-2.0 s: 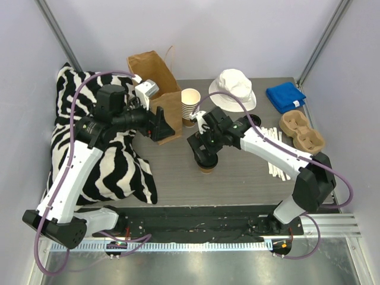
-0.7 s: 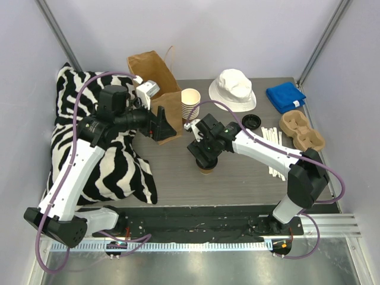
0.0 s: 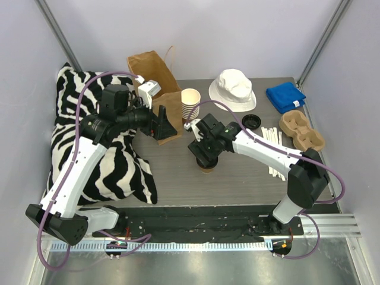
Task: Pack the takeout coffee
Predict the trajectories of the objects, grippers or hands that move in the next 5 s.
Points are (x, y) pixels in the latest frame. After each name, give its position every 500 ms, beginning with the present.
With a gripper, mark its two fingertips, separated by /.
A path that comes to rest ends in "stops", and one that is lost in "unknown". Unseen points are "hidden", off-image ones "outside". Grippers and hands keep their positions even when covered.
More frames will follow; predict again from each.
brown coffee cup with black lid: (207, 162) (222, 135) (228, 122) (230, 119) stops
robot's left gripper: (164, 124)/(177, 132) (164, 123)/(177, 131) (157, 112)/(171, 118) (156, 112)/(170, 117) (153, 120)/(167, 127) (149, 133)/(162, 143) (142, 148)/(155, 153) (145, 145)/(157, 150) stops
robot's right gripper: (203, 162)/(215, 151) (220, 131)/(234, 124) (224, 118)/(238, 112) (223, 113)/(240, 106) (273, 112)/(295, 106) (297, 138)/(316, 136) (297, 139)/(306, 139) (299, 136)/(305, 136) (296, 135)/(302, 135) stops

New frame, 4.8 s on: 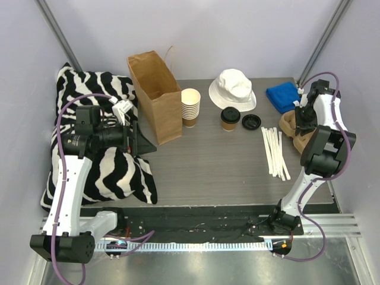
brown paper bag: (157, 97) (157, 97) (157, 97) (157, 97) (157, 97) (157, 97) (157, 97) (157, 97) (164, 107) (185, 136) (203, 143)
tan pulp two-cup carrier: (302, 131) (302, 131) (302, 131) (304, 128) (306, 120) (306, 109) (295, 115) (284, 121) (281, 117) (284, 112) (286, 107)
robot's left gripper: (145, 143)/(156, 148) (145, 143)/(156, 147) (145, 143)/(156, 147) (145, 143)/(156, 146) (145, 142)/(156, 146) (136, 123)/(151, 130) (144, 82)/(159, 98) (158, 84)/(170, 100) (177, 118)/(178, 119) (195, 141)/(195, 142) (208, 165)/(208, 165)
robot's right gripper: (297, 135)/(301, 135) (297, 136)/(300, 136) (299, 136)/(299, 136) (303, 133)/(303, 133) (305, 127)/(305, 127) (297, 115)/(297, 115) (285, 126)/(285, 126) (283, 131)/(283, 131) (284, 126)/(284, 126) (285, 123)/(285, 123) (287, 120)/(287, 120)

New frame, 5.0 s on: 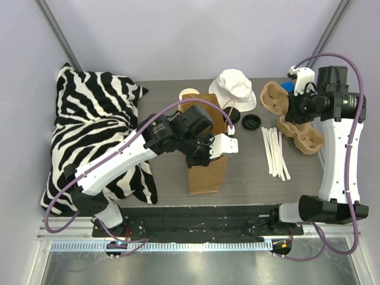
tan pulp two-cup carrier: (287, 107) (295, 79) (276, 57) (264, 31) (241, 43) (241, 43) (241, 43) (240, 44) (233, 46) (225, 48) (191, 62)
robot's left gripper: (208, 164)/(208, 165) (205, 141)/(208, 166) (148, 77)/(171, 95) (164, 29)/(190, 41) (196, 30)/(219, 37) (190, 22)/(211, 26) (200, 28)/(215, 31) (205, 31)/(215, 33) (207, 32)/(207, 32) (198, 34)/(199, 34) (158, 42)/(158, 42)
robot's right gripper: (288, 119)/(288, 119) (297, 95)/(297, 95) (278, 73)/(278, 73) (257, 54)/(257, 54) (239, 61)/(239, 61) (239, 59)/(239, 59) (236, 61)/(236, 61) (234, 61)/(234, 61) (230, 64)/(231, 64) (218, 69)/(239, 61) (232, 67)/(258, 55)

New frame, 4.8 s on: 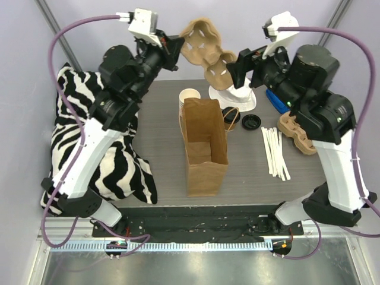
brown paper bag: (205, 146) (205, 146) (205, 146) (205, 146) (203, 143) (204, 149) (204, 154) (201, 154) (198, 154) (194, 154) (194, 154)
tan pulp two-cup carrier: (208, 53) (168, 72) (142, 82) (145, 86) (162, 92) (169, 95) (170, 99) (173, 99) (176, 98) (179, 98) (185, 113)
robot's left gripper: (181, 37)/(182, 37) (132, 57)/(133, 57) (107, 73)/(108, 73) (112, 74)/(113, 74) (129, 72)/(130, 72) (137, 73)/(137, 73) (139, 77)/(139, 78) (145, 81)/(146, 82) (150, 67)/(151, 67) (154, 71)/(154, 72) (163, 85)/(163, 86)
robot's right gripper: (228, 64)/(252, 53) (212, 84)/(235, 67) (198, 100)/(212, 81) (205, 102)/(207, 99) (208, 97)/(208, 97) (213, 107)/(214, 107) (212, 114)/(219, 104) (218, 112)/(218, 112) (204, 109)/(204, 109) (203, 112)/(203, 112) (203, 112)/(203, 112)

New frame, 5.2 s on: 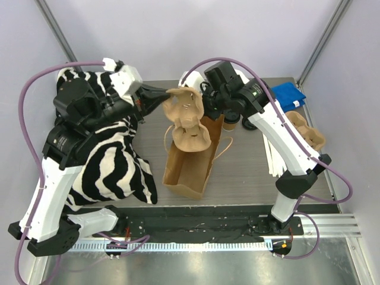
brown paper bag: (194, 154) (190, 155) (185, 157) (191, 161) (203, 164) (208, 162) (206, 163) stops
tan pulp two-cup carrier: (187, 119) (189, 139) (184, 120) (143, 87) (152, 117) (154, 153) (154, 158) stops
robot's left gripper: (170, 93)/(171, 93) (180, 119)/(180, 120) (162, 87)/(163, 87) (110, 64)/(110, 64) (127, 81)/(127, 81) (140, 134)/(141, 134) (138, 140)/(147, 141) (132, 134)/(146, 140) (133, 138)/(144, 144) (137, 143)/(142, 147) (137, 146)/(141, 148)
robot's right gripper: (202, 113)/(202, 113) (198, 115)/(198, 115) (205, 120)/(205, 120) (218, 124)/(218, 124) (232, 128)/(232, 128) (232, 124)/(232, 124) (226, 123)/(226, 123) stops

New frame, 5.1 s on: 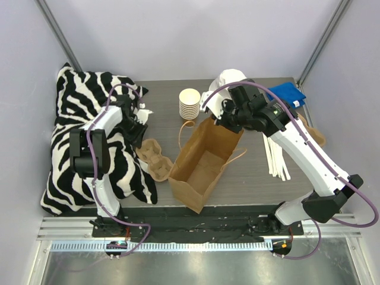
brown paper bag: (204, 164) (206, 162) (207, 162) (207, 161) (206, 161) (202, 160) (199, 158) (190, 162) (185, 168) (184, 171) (188, 172)
tan pulp two-cup carrier: (154, 160) (150, 123) (148, 94) (155, 89) (174, 103) (189, 120) (195, 139) (193, 154) (189, 162) (187, 164) (190, 167)
robot's left gripper: (138, 146)/(141, 147) (136, 126)/(136, 126) (114, 74)/(114, 75) (117, 73)/(118, 74) (139, 78)/(139, 78) (168, 99)/(168, 100) (191, 124)/(191, 125) (194, 143)/(194, 143) (188, 149)/(188, 150) (183, 146)/(183, 147) (183, 153)/(183, 153)
robot's right gripper: (223, 123)/(223, 123) (224, 122)/(224, 122) (222, 121)/(222, 121) (218, 120)/(218, 120) (215, 118)/(215, 118) (214, 118)/(214, 118) (211, 112)/(211, 112) (205, 122)/(205, 122) (201, 132)/(201, 132) stops

